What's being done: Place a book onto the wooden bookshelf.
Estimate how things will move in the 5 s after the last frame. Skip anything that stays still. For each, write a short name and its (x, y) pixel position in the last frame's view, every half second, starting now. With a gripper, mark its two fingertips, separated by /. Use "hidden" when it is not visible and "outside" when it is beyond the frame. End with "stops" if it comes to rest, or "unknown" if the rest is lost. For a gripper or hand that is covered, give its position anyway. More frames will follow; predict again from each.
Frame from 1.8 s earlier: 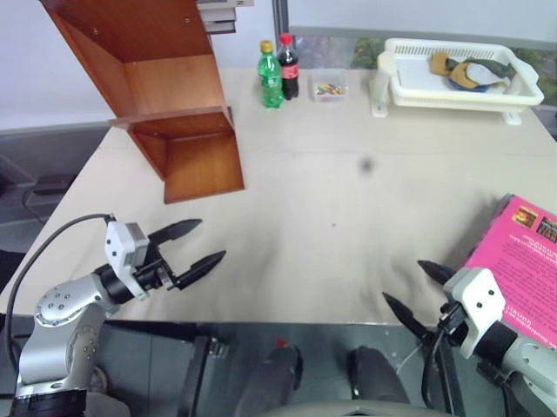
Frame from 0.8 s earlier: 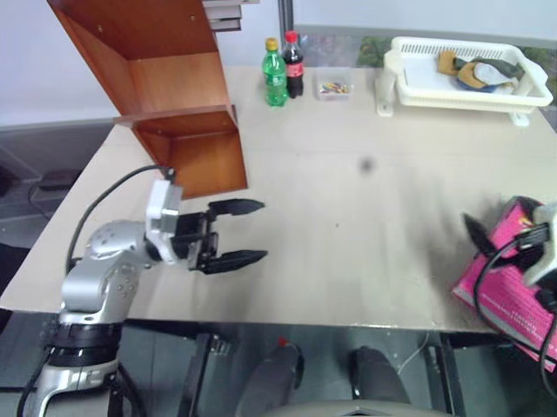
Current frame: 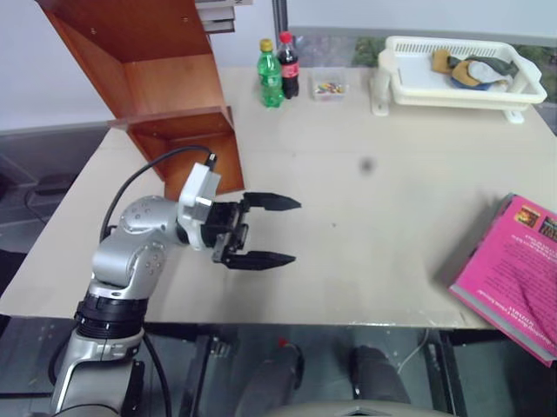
pink hardcover book: (530, 271) (513, 262) (503, 258) (499, 256) (477, 246) (433, 228) (411, 222) (388, 217) (377, 214) (381, 214) (384, 215)
teal hardcover book: (555, 281) (548, 276) (547, 275) (544, 272) (520, 259) (471, 234) (446, 223) (425, 220) (414, 218) stops
left gripper: (302, 205)/(296, 258) (295, 213)/(296, 264) (293, 211)/(302, 257) (301, 207)/(311, 253) (300, 210)/(310, 255) (285, 212)/(301, 249) (285, 214)/(305, 242) (289, 209)/(309, 226) (299, 207)/(316, 218) (314, 216)/(324, 222) (331, 219)/(336, 223)
right gripper: outside outside outside outside outside (510, 252)/(513, 245) (486, 236)/(490, 228) (469, 229)/(477, 223) (439, 239)/(466, 215) (406, 257)/(442, 220) (393, 268)/(428, 227)

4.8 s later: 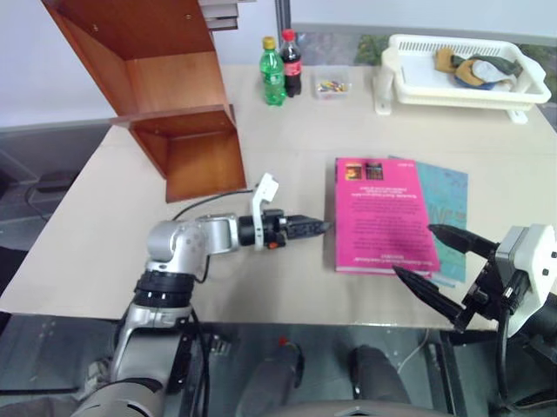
pink hardcover book: (384, 215) (384, 215) (384, 214) (386, 212) (367, 161) (341, 101) (301, 50) (264, 15) (232, 37) (188, 42) (132, 101)
teal hardcover book: (419, 219) (419, 219) (419, 219) (419, 219) (419, 219) (418, 219) (415, 218) (411, 217) (406, 214) (402, 212) (395, 209)
left gripper: (324, 222)/(332, 226) (342, 215)/(340, 220) (356, 207)/(347, 212) (353, 194)/(347, 202) (336, 147)/(330, 154) (315, 93)/(310, 98) (291, 52)/(288, 48) (265, 24)/(264, 11) (231, 37)/(229, 16) (192, 34)/(189, 17) (151, 104)/(145, 84)
right gripper: (393, 267)/(427, 226) (393, 270)/(429, 228) (394, 271)/(431, 229) (396, 265)/(433, 224) (389, 253)/(426, 212) (382, 238)/(416, 196) (371, 216)/(402, 171) (362, 196)/(392, 148) (362, 185)/(393, 136) (359, 178)/(390, 131) (353, 172)/(383, 122)

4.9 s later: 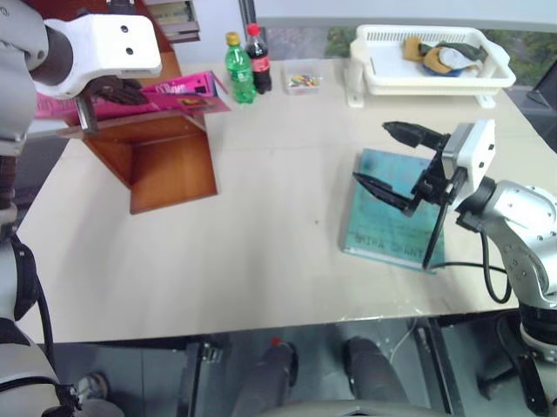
pink hardcover book: (131, 100) (132, 104) (133, 107) (134, 108) (138, 106) (141, 105) (149, 103) (164, 99) (166, 92) (166, 87) (164, 93)
teal hardcover book: (395, 209) (396, 210) (397, 210) (398, 211) (400, 212) (402, 212) (406, 214) (413, 216) stops
left gripper: (149, 102)/(144, 83) (158, 114)/(149, 85) (167, 126)/(153, 86) (193, 141)/(172, 89) (234, 146)/(211, 99) (275, 152)/(250, 110) (299, 158)/(282, 144) (288, 115)/(278, 119) (266, 88)/(259, 96) (253, 84)/(247, 91) (273, 81)/(265, 90)
right gripper: (352, 173)/(382, 124) (357, 166)/(387, 113) (362, 159)/(392, 103) (365, 153)/(396, 93) (369, 154)/(400, 97) (373, 156)/(405, 101) (379, 175)/(410, 125) (379, 187)/(411, 140) (380, 181)/(413, 133) stops

